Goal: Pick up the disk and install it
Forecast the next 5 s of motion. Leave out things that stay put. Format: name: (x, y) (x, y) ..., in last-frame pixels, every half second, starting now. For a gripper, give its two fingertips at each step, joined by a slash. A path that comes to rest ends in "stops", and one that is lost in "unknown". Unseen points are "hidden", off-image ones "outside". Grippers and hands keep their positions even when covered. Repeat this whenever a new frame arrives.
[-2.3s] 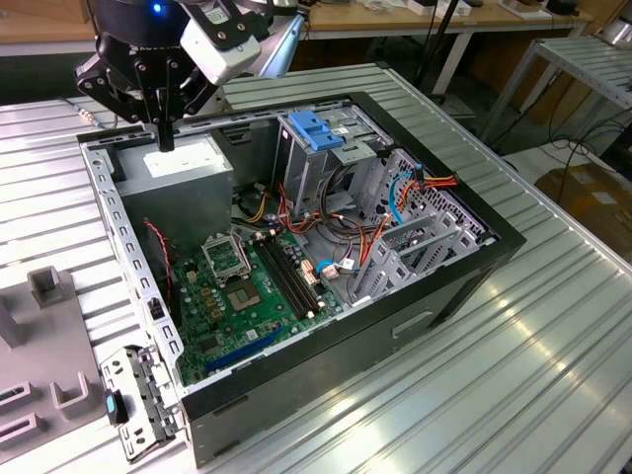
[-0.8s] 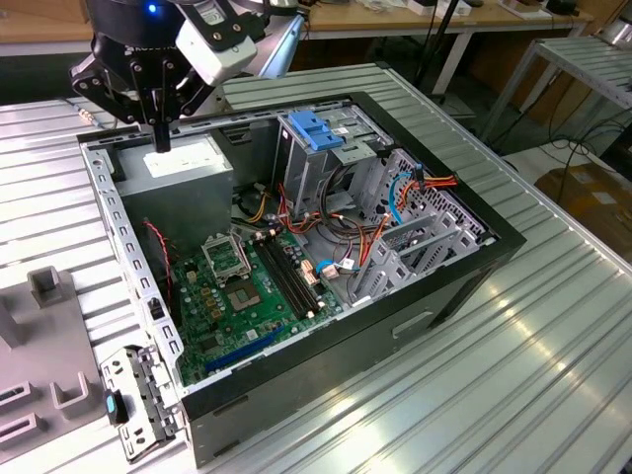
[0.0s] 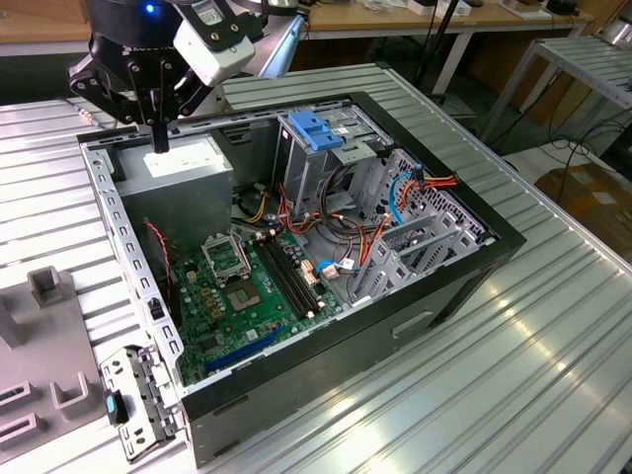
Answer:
gripper: (164, 152)/(164, 152) (163, 152)/(163, 152) (162, 152)/(162, 152) (161, 153)/(160, 153) (160, 153)/(159, 153) (159, 153)/(158, 153) (157, 153)/(156, 154) (156, 154)/(155, 154) stops

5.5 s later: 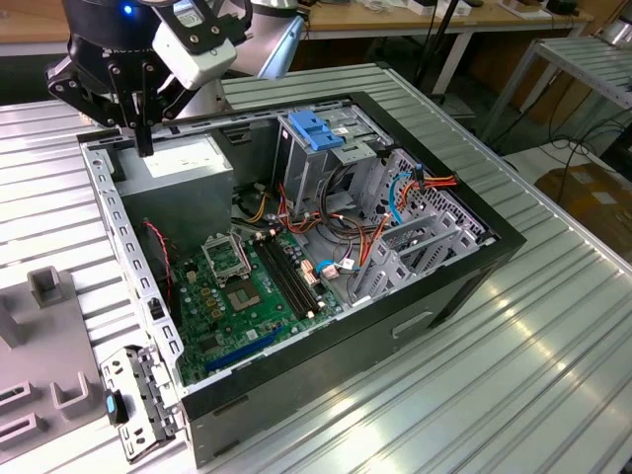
gripper: (149, 155)/(148, 156) (144, 156)/(143, 156) (139, 157)/(139, 157) (127, 158)/(126, 158) (108, 161)/(107, 161) (94, 163)/(94, 164) (88, 165)/(87, 165) (87, 165)/(86, 165) (80, 166)/(80, 166) (73, 168)/(72, 168) (64, 170)/(63, 170)

